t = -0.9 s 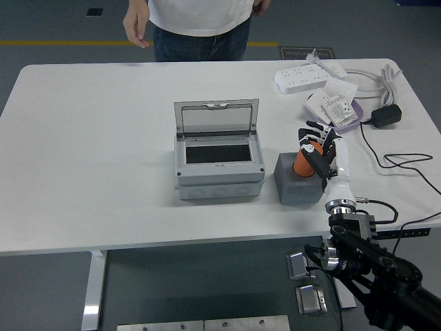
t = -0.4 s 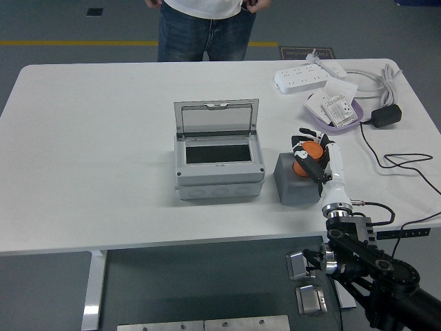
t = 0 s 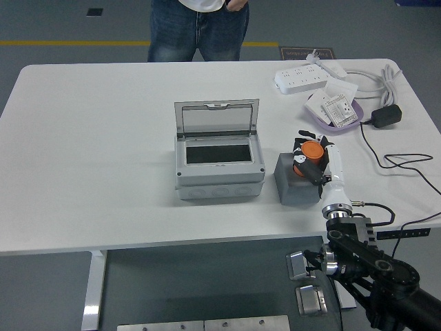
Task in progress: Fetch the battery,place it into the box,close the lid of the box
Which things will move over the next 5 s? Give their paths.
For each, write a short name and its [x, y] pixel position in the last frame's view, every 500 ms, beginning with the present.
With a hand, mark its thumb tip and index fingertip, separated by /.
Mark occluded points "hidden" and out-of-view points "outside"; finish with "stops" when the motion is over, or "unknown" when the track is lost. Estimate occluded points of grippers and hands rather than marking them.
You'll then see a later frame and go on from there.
orange cylindrical battery: [308, 159] [310, 159] [311, 159] [309, 157] [297, 146] [287, 137] [258, 138] [236, 140] [225, 141] [220, 138] [216, 139]
five-fingered robot hand: [296, 152]/[299, 132] [298, 150]/[299, 134] [298, 150]/[298, 139] [294, 143]/[294, 131] [278, 136]/[277, 125] [266, 133]/[264, 121] [237, 140]/[235, 128] [216, 147]/[214, 134] [207, 154]/[204, 140] [202, 151]/[198, 137] [196, 147]/[194, 132]

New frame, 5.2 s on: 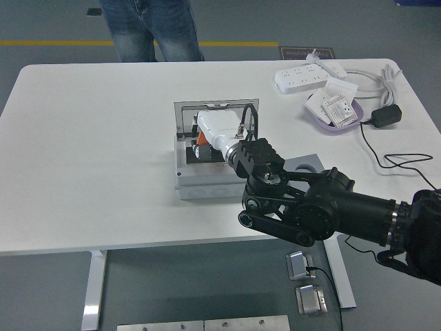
orange cylindrical battery: [215, 141] [217, 159] hidden hidden hidden hidden hidden hidden hidden hidden hidden
transparent hinged box lid: [216, 117] [216, 118] [216, 118] [216, 118] [216, 118] [216, 123] [217, 135] [217, 149] stops
five-fingered robot hand: [194, 146]/[193, 131] [179, 141]/[192, 124] [177, 122]/[195, 106] [186, 106]/[206, 94] [201, 97]/[219, 88] [199, 119]/[212, 109] [185, 142]/[199, 132] [188, 155]/[198, 143] [233, 116]/[247, 109] [278, 87]/[286, 83] [320, 104]/[317, 87]
human hand on the left: outside outside outside outside [218, 121]/[212, 128] [217, 110]/[209, 126] [216, 112]/[208, 125] [218, 112]/[209, 126] [175, 101]/[171, 119] [172, 104]/[164, 124] [187, 131]/[168, 157]

